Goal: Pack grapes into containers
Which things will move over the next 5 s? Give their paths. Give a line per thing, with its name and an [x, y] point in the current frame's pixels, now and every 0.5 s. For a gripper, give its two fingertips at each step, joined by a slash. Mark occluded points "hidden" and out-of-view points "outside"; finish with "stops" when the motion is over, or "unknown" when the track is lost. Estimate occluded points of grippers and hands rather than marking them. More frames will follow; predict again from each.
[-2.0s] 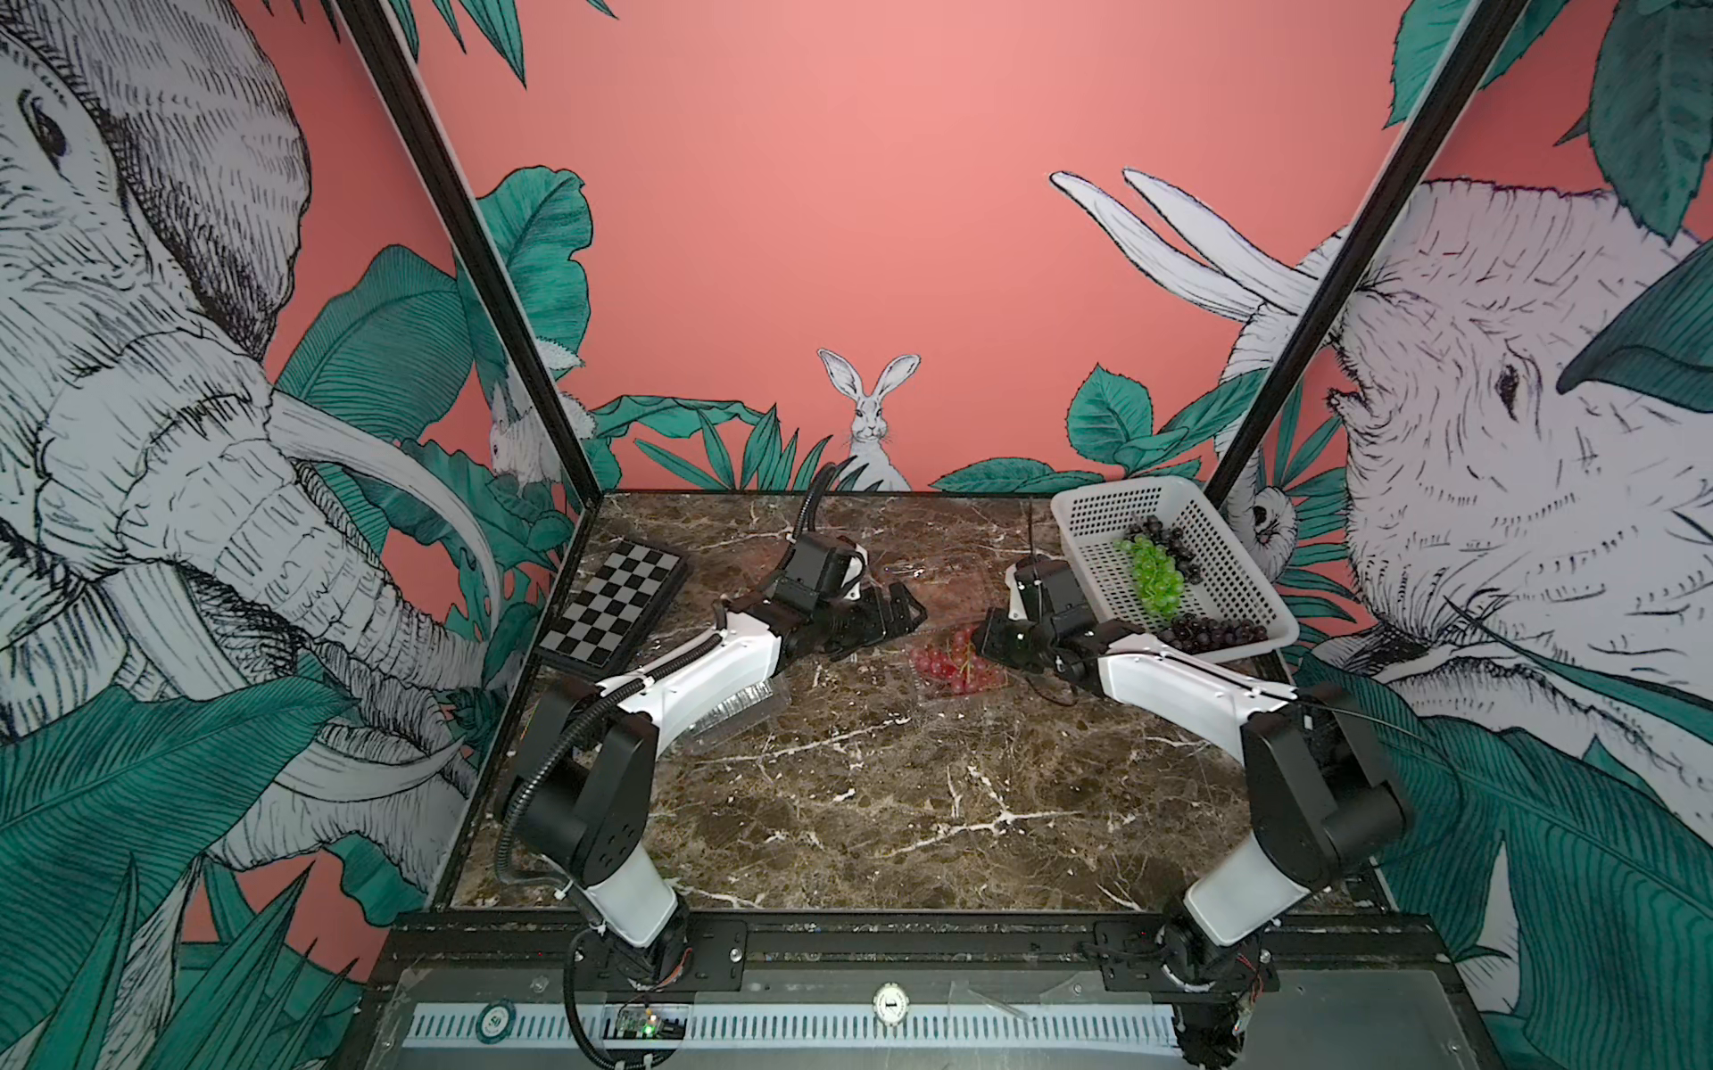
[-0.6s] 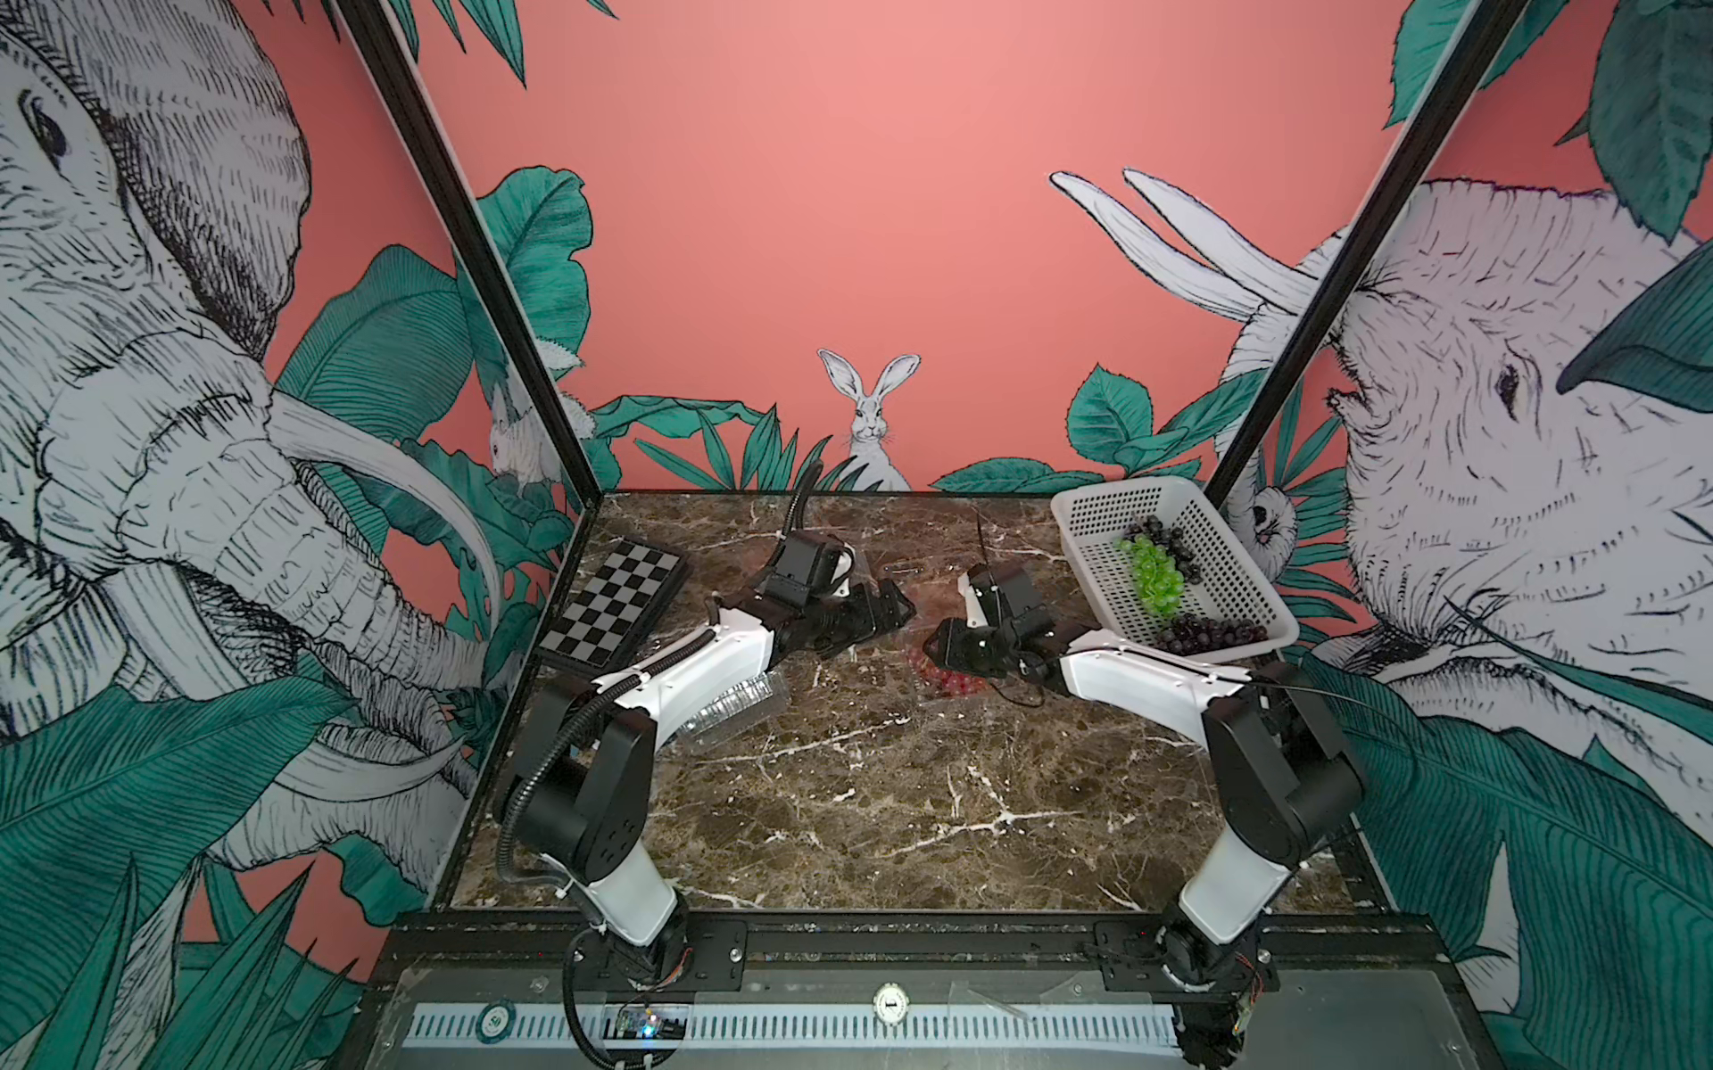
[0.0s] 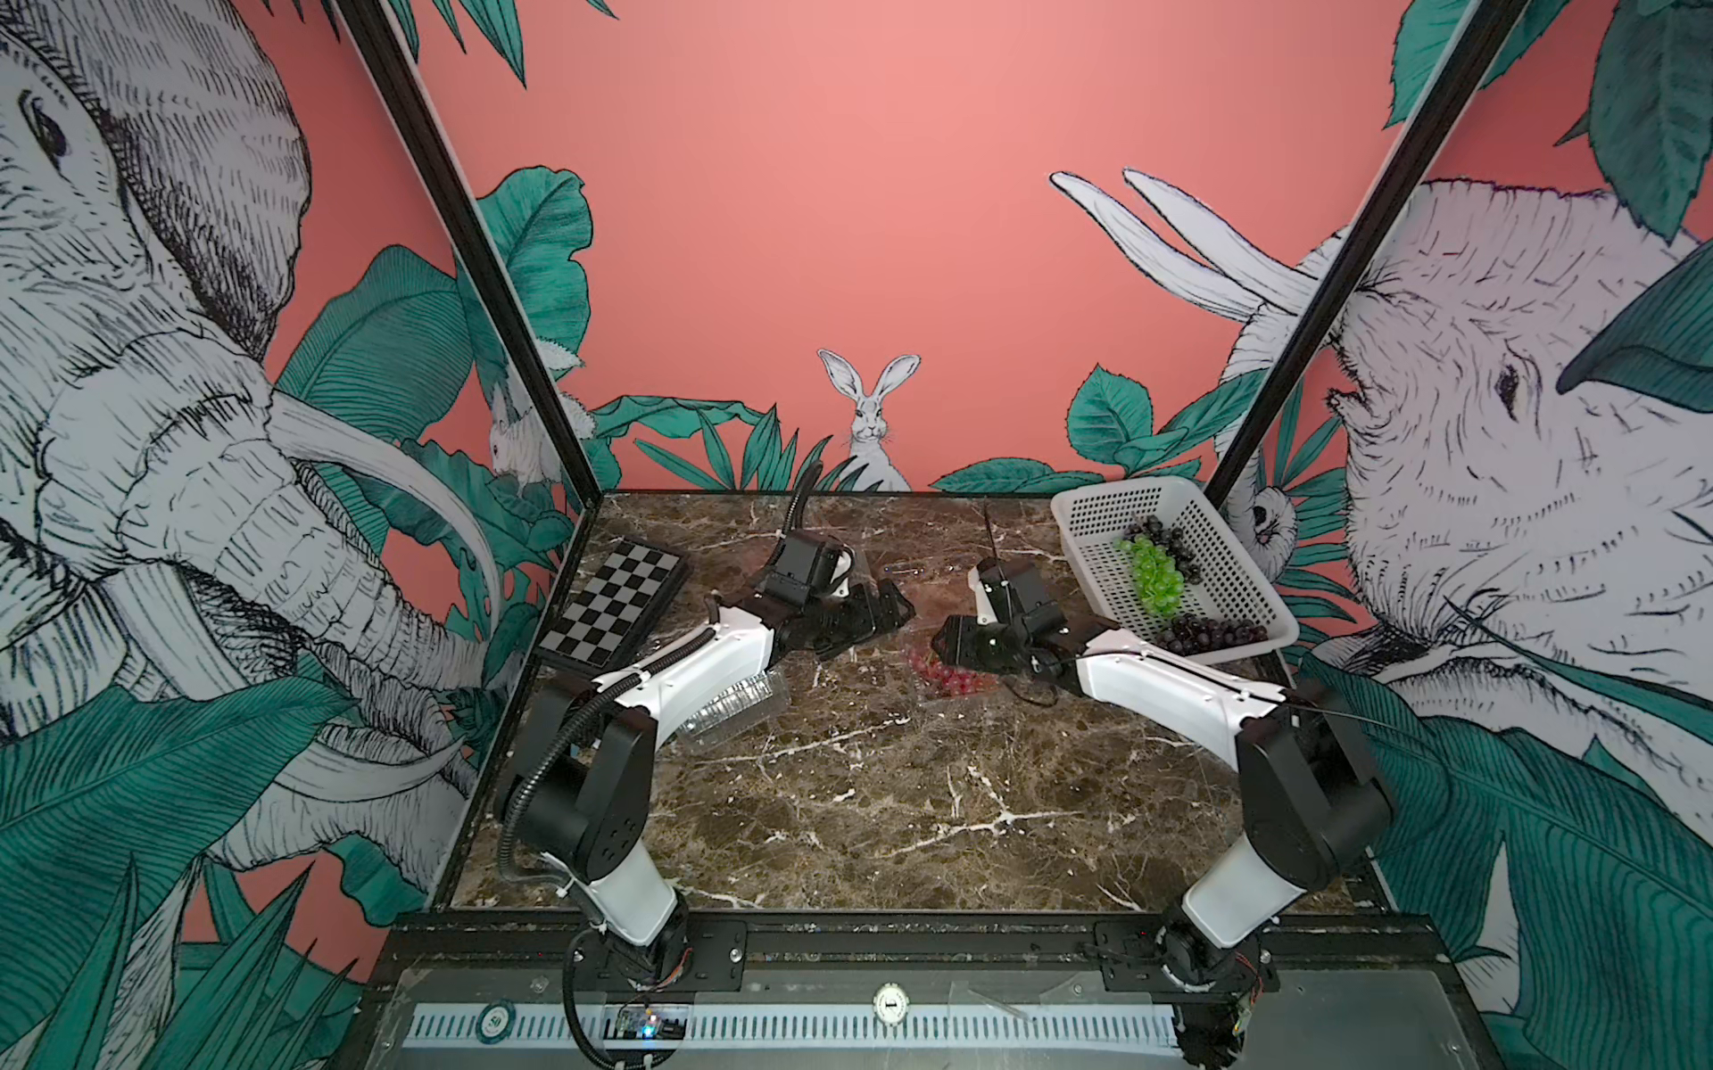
robot's left gripper: [865, 635]/[914, 611] [859, 627]/[907, 601] [859, 627]/[905, 599] [858, 629]/[905, 601] [863, 642]/[909, 614] [882, 644]/[928, 617] [896, 628]/[939, 601] [908, 599]/[949, 574] [903, 591]/[945, 569] [907, 559]/[951, 542] [919, 566]/[968, 556]
robot's right gripper: [931, 643]/[960, 649] [907, 623]/[942, 632] [903, 640]/[937, 650] [908, 654]/[945, 662] [957, 615]/[1006, 625] [999, 652]/[1028, 657] [995, 648]/[1011, 650] [991, 629]/[1004, 631] [985, 617]/[1010, 621] [996, 585]/[1046, 600] [1008, 546]/[1053, 569]

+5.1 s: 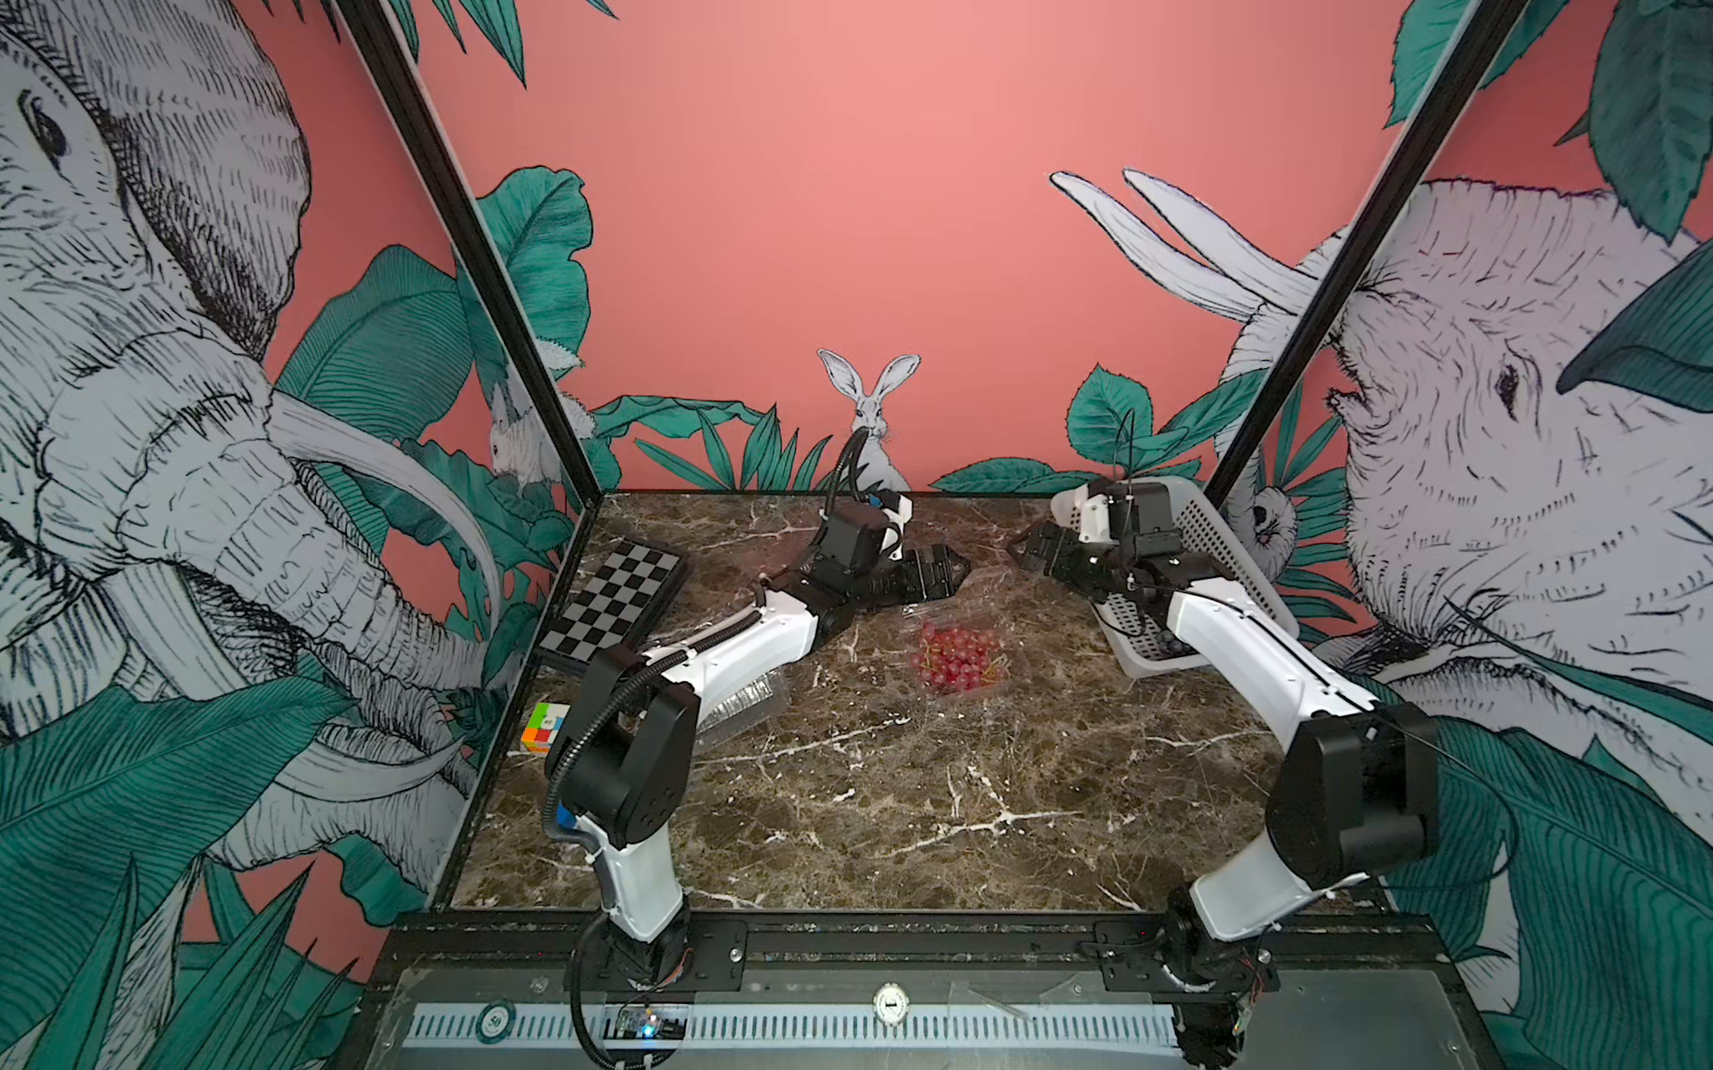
red grape bunch: [956, 658] [956, 658] [954, 656] [952, 654] [944, 644] [931, 626] stops
clear plastic clamshell container: [958, 631] [958, 647] [956, 650] [952, 650] [944, 642] [931, 623] stops
robot's left gripper: [920, 577]/[969, 566] [912, 618]/[961, 604] [896, 645]/[943, 624] [906, 656]/[950, 627] [903, 623]/[944, 592] [886, 616]/[929, 587] [877, 605]/[927, 579] [935, 603]/[983, 579] [931, 612]/[979, 588] [919, 609]/[967, 584] [907, 616]/[955, 591]
robot's right gripper: [1008, 546]/[1052, 570] [995, 601]/[1038, 625] [986, 640]/[1029, 662] [978, 640]/[1013, 664] [965, 628]/[997, 653] [951, 596]/[982, 621] [951, 599]/[983, 623] [963, 605]/[993, 630] [979, 607]/[999, 627] [944, 603]/[963, 619] [969, 626]/[986, 643]

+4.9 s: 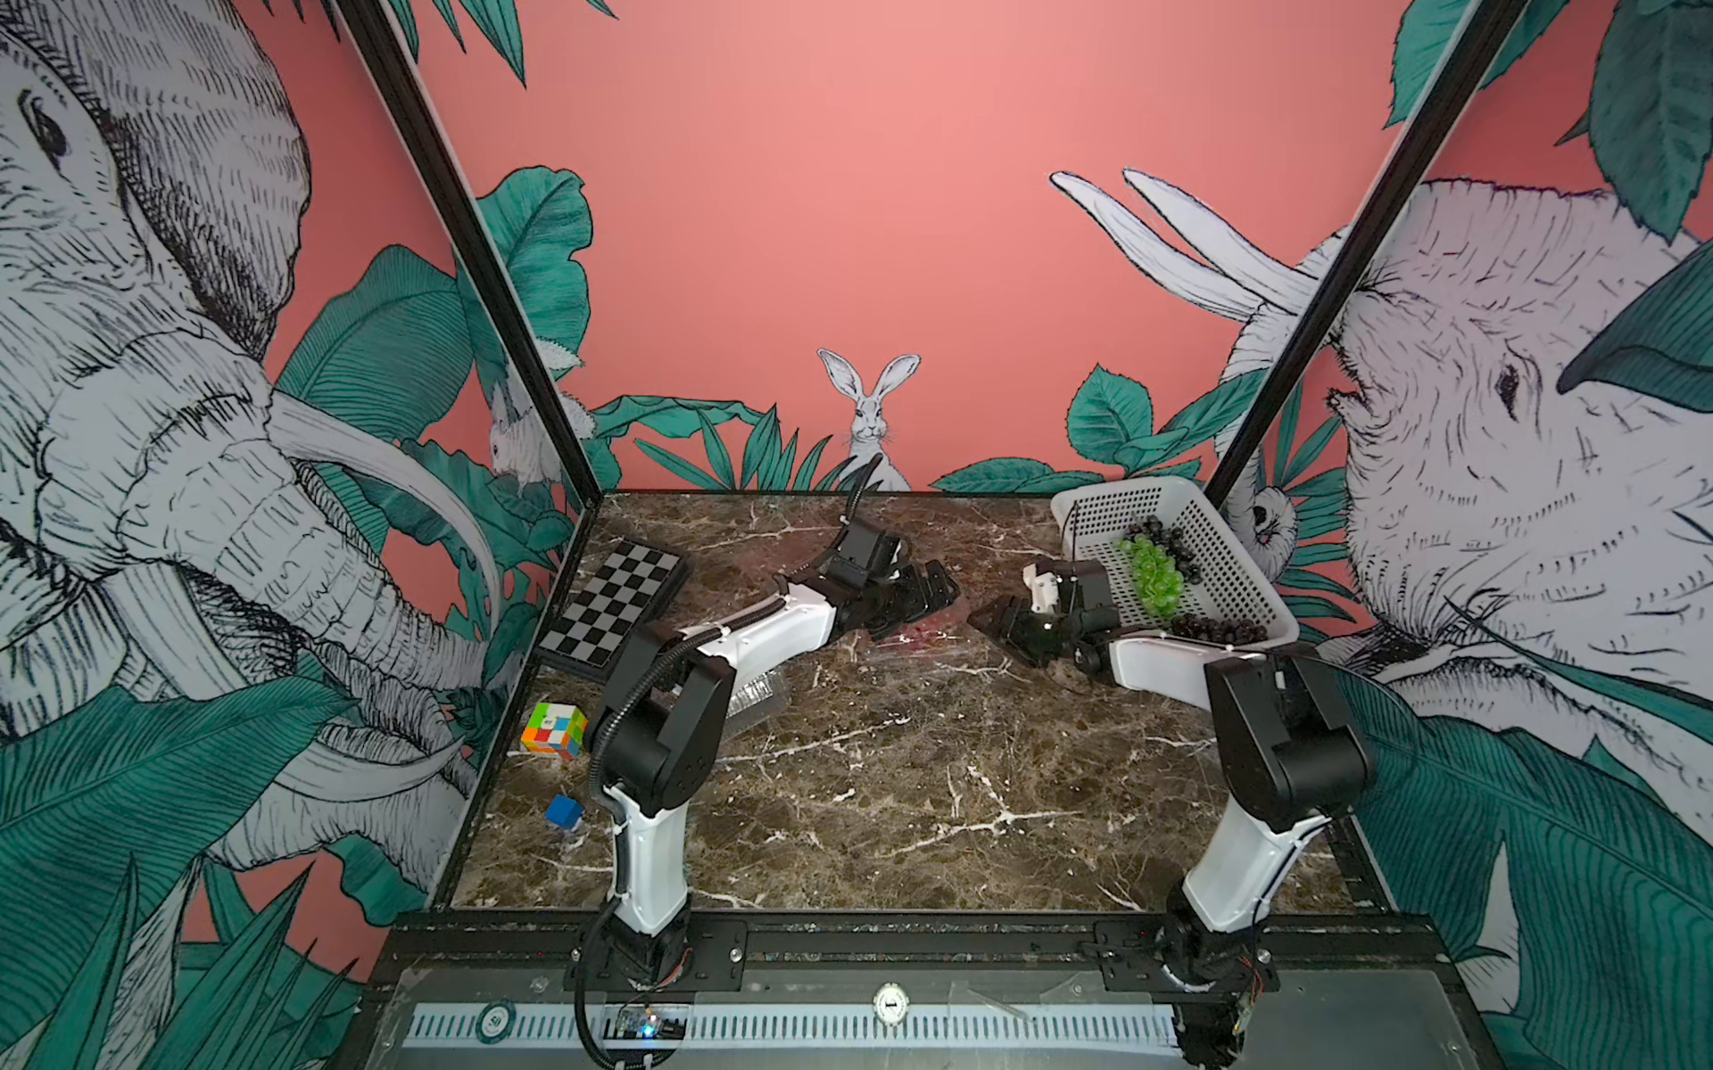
robot's left gripper: [909, 615]/[957, 590] [904, 618]/[952, 593] [904, 618]/[952, 593] [903, 617]/[951, 592] [901, 620]/[949, 596] [899, 621]/[948, 596] [898, 621]/[947, 597] [898, 622]/[946, 597] [887, 620]/[937, 597] [834, 610]/[887, 587] [870, 622]/[921, 599]

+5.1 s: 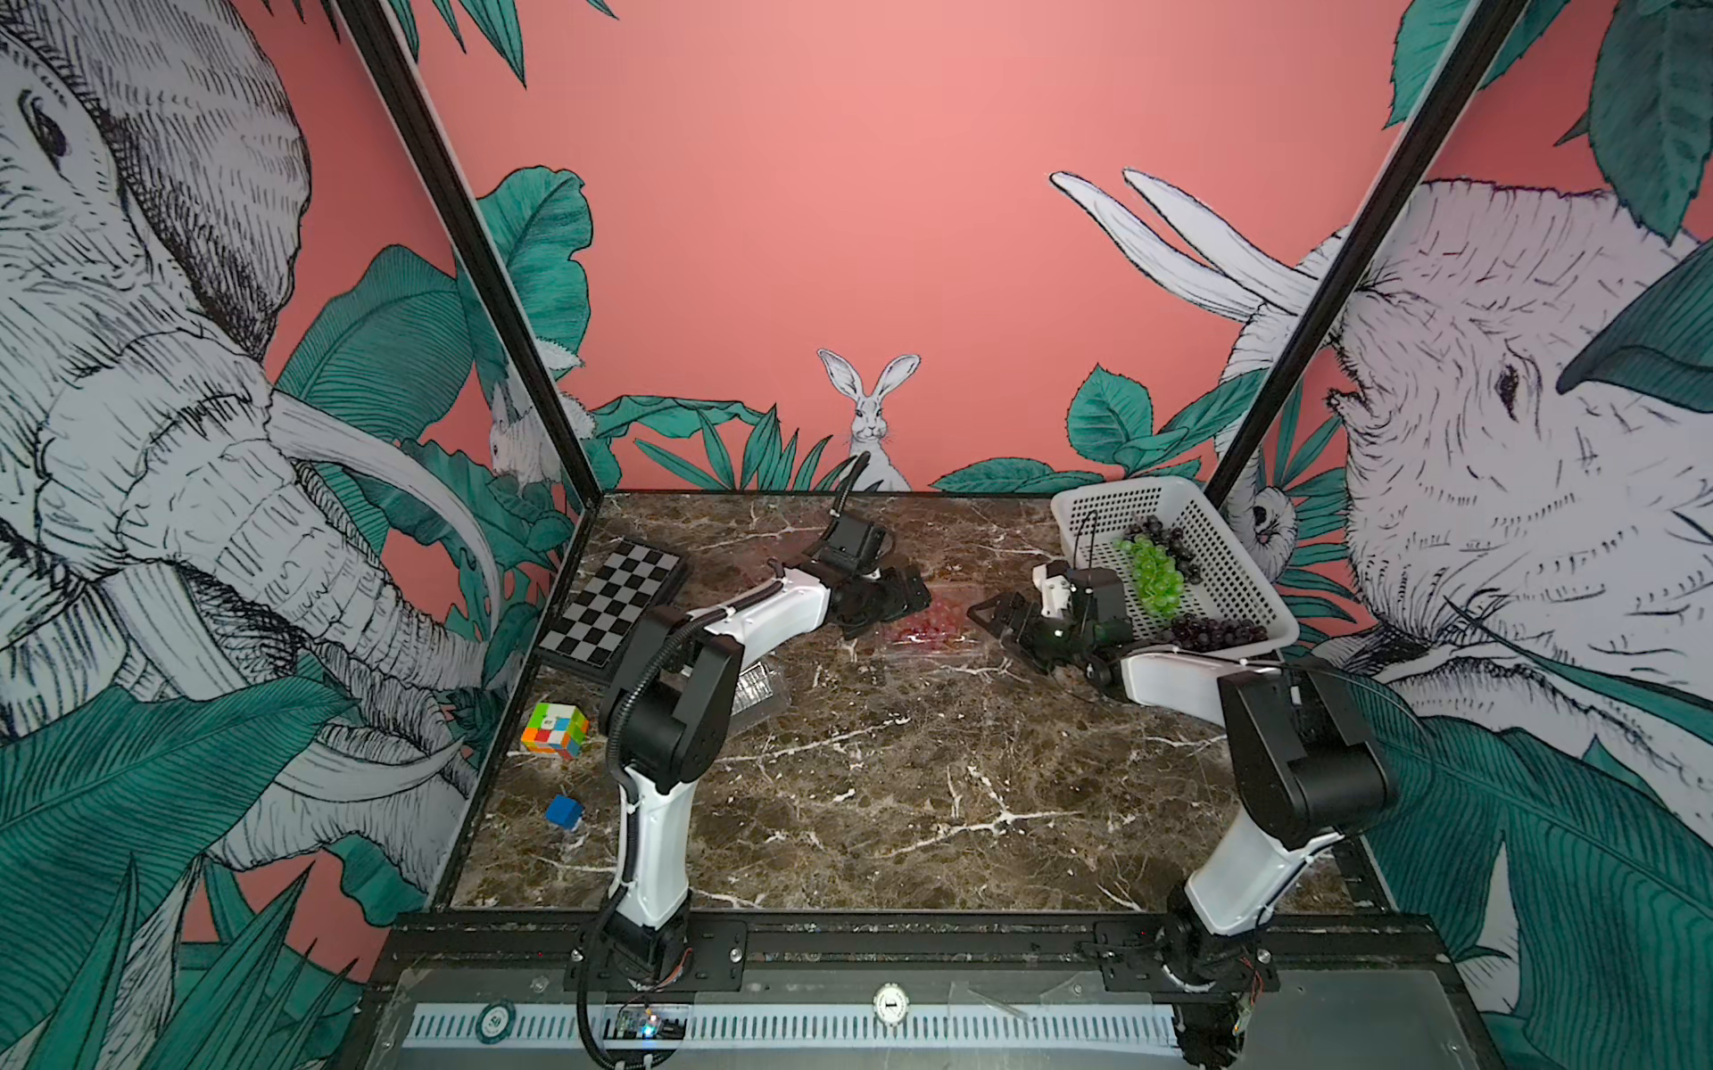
robot's left gripper: [881, 620]/[931, 598] [894, 617]/[943, 596] [877, 652]/[903, 634] [896, 647]/[907, 638] [899, 646]/[907, 639] [902, 642]/[907, 636] [904, 639]/[907, 637] [891, 655]/[908, 639] [876, 623]/[925, 602] [900, 636]/[946, 614] [912, 612]/[956, 587]

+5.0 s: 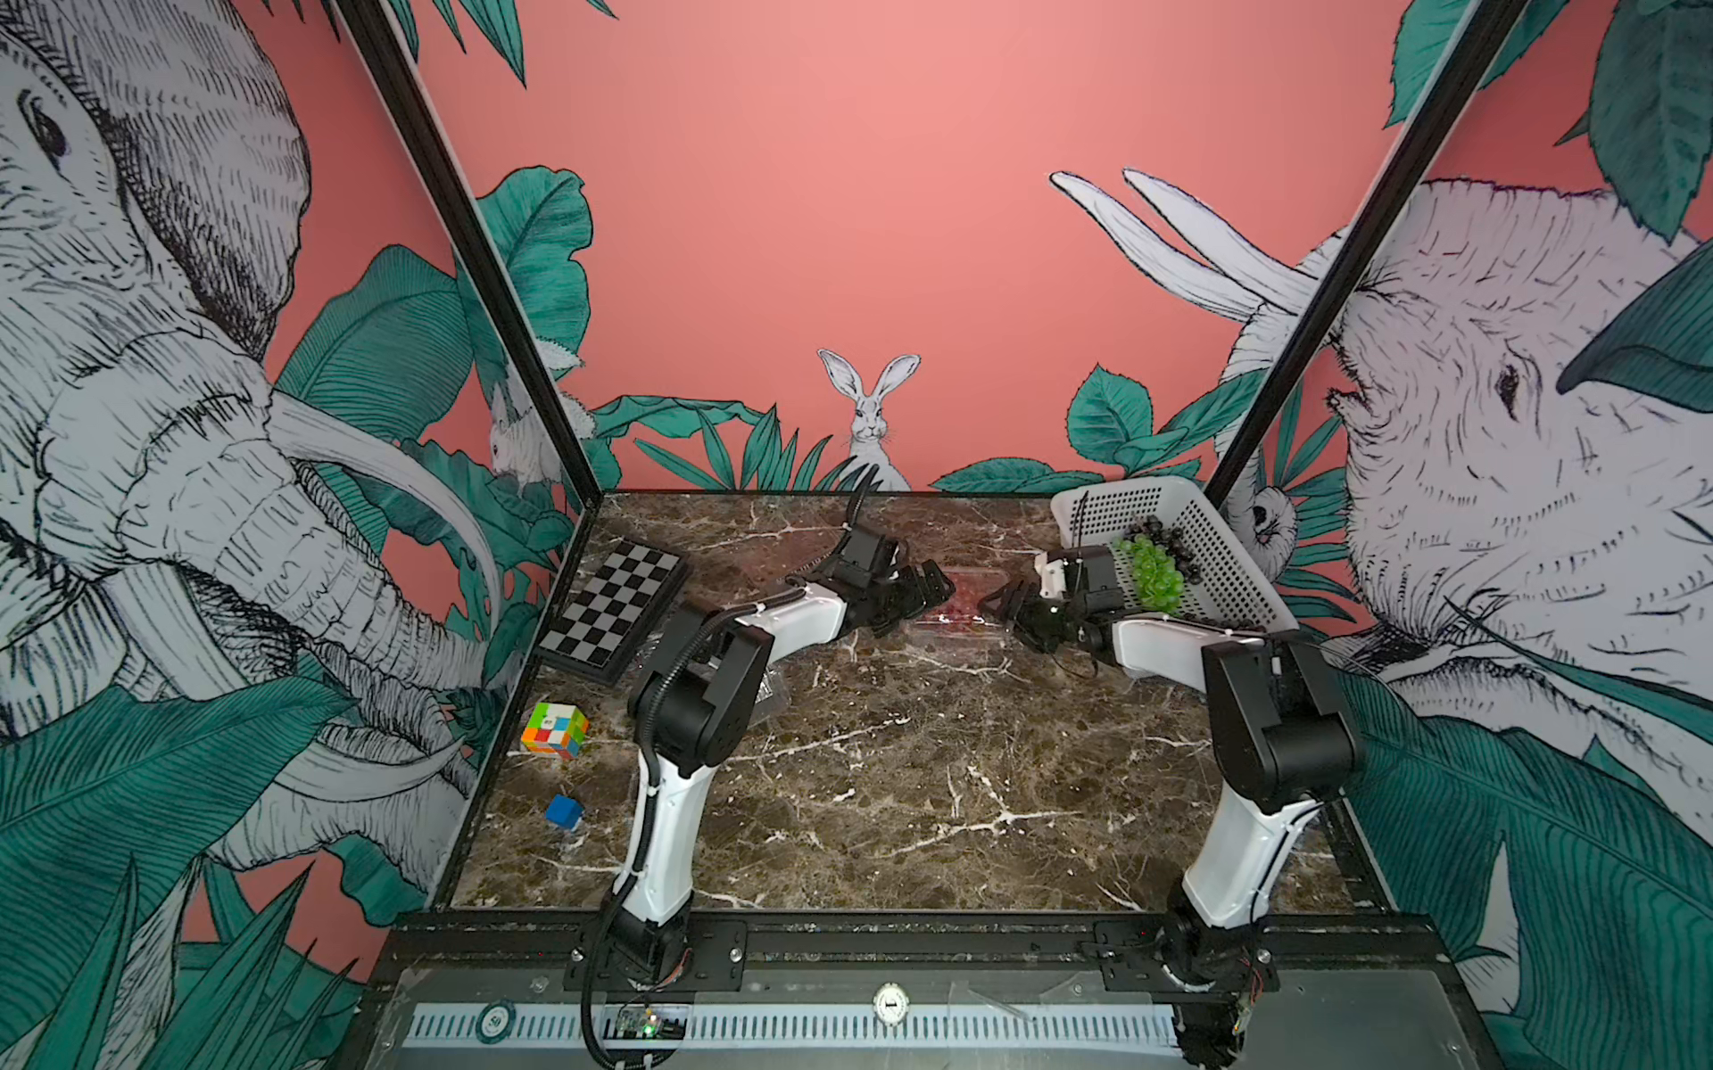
red grape bunch: [953, 602] [953, 561] [945, 534] [945, 519] stops
clear plastic clamshell container: [953, 605] [954, 563] [947, 534] [947, 519] stops
clear plastic clamshell container: [725, 695] [725, 695] [725, 695] [725, 695] [725, 695] [726, 696] [727, 698] [729, 699] [738, 701] [789, 705] [863, 689]
robot's left gripper: [912, 614]/[955, 588] [909, 573]/[949, 546] [910, 540]/[946, 511] [909, 524]/[943, 494] [907, 522]/[940, 491] [902, 535]/[938, 505] [893, 528]/[933, 497] [830, 565]/[886, 549] [774, 686]/[832, 670] [820, 705]/[875, 687] [910, 648]/[962, 635]
robot's right gripper: [978, 605]/[998, 624] [971, 566]/[990, 584] [968, 535]/[985, 554] [969, 511]/[985, 530] [967, 508]/[985, 530] [968, 507]/[992, 536] [981, 507]/[1009, 539] [956, 594]/[996, 613] [934, 655]/[981, 660] [935, 666]/[983, 674] [984, 652]/[1027, 668]

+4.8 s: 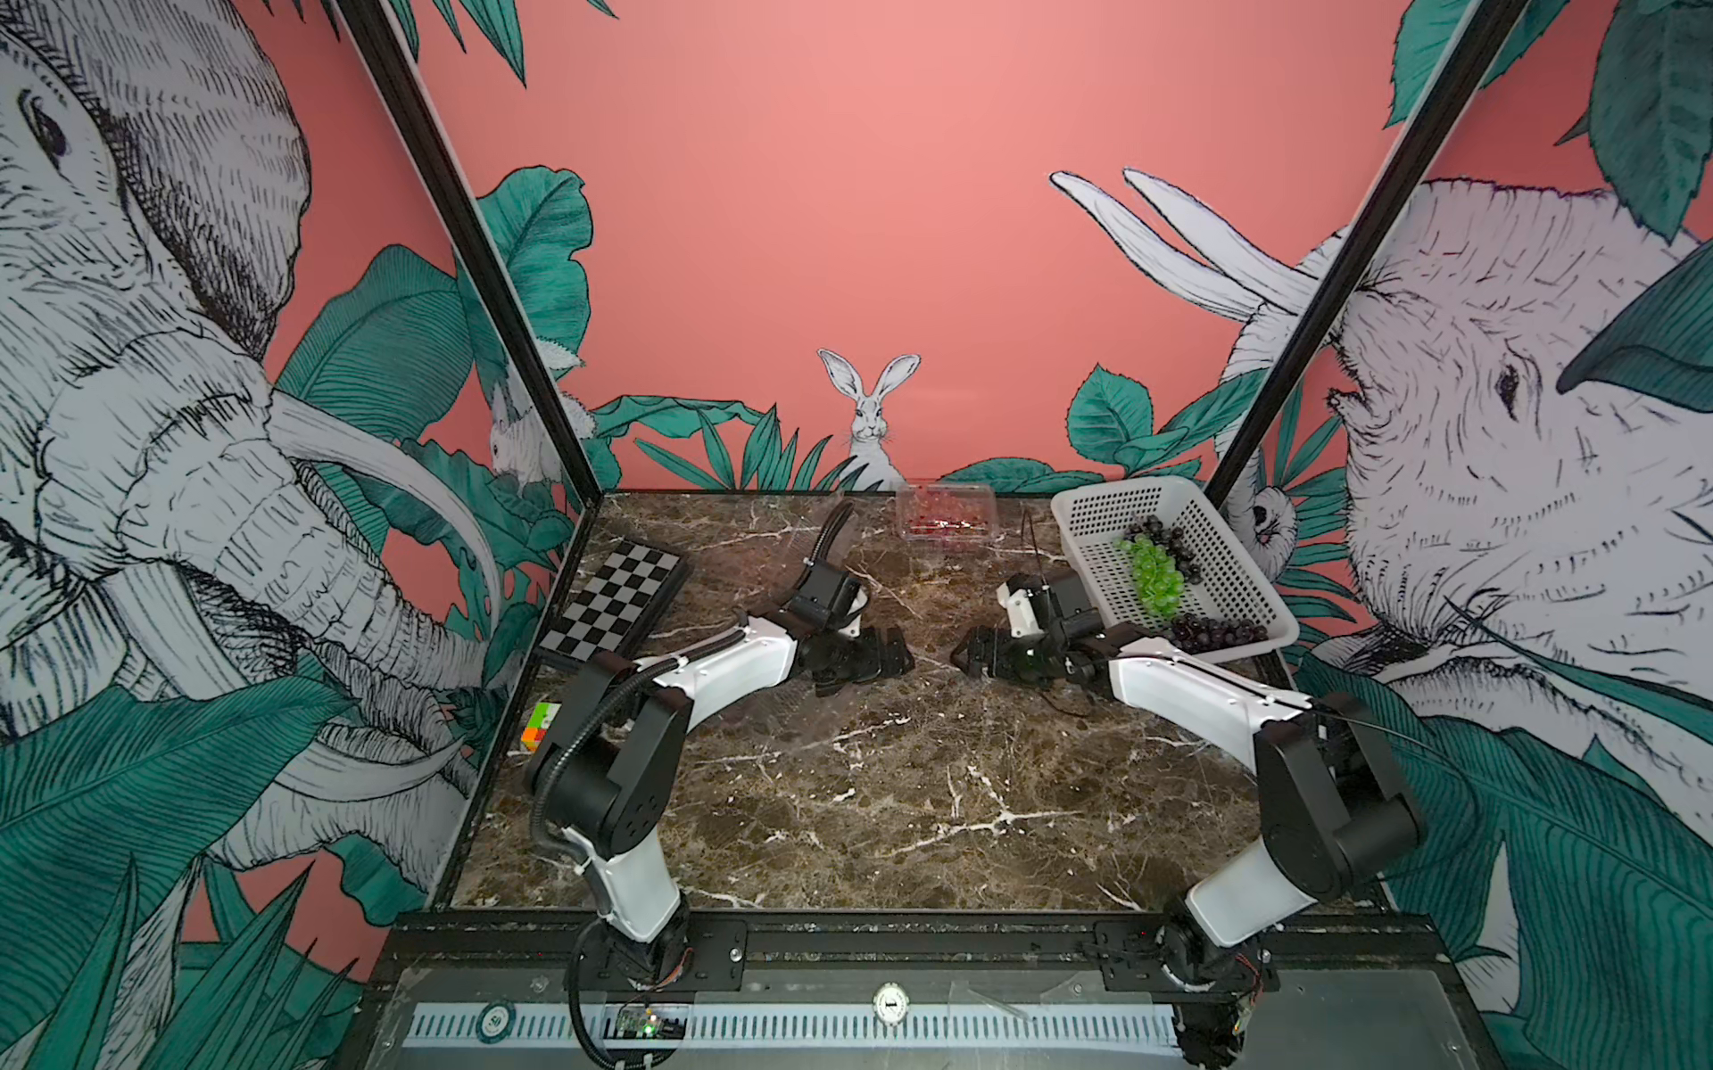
clear plastic clamshell container: [851, 693] [881, 684] [906, 677] [896, 681] [900, 684] [916, 682] [932, 667] [945, 635] [949, 608] [947, 595] [946, 590]
robot's left gripper: [862, 680]/[915, 664] [933, 639]/[985, 627] [841, 651]/[889, 626] [815, 730]/[856, 695] [824, 714]/[861, 679] [845, 685]/[880, 651] [886, 649]/[923, 618] [908, 599]/[947, 571] [913, 555]/[954, 529] [894, 542]/[937, 518] [897, 542]/[940, 519]
robot's right gripper: [953, 658]/[997, 670] [1002, 631]/[1045, 647] [943, 580]/[987, 580] [902, 636]/[941, 615] [942, 698]/[981, 679] [953, 711]/[995, 700] [974, 697]/[1020, 696] [982, 676]/[1028, 685] [975, 640]/[1016, 663] [973, 614]/[1006, 646] [969, 608]/[1006, 647]

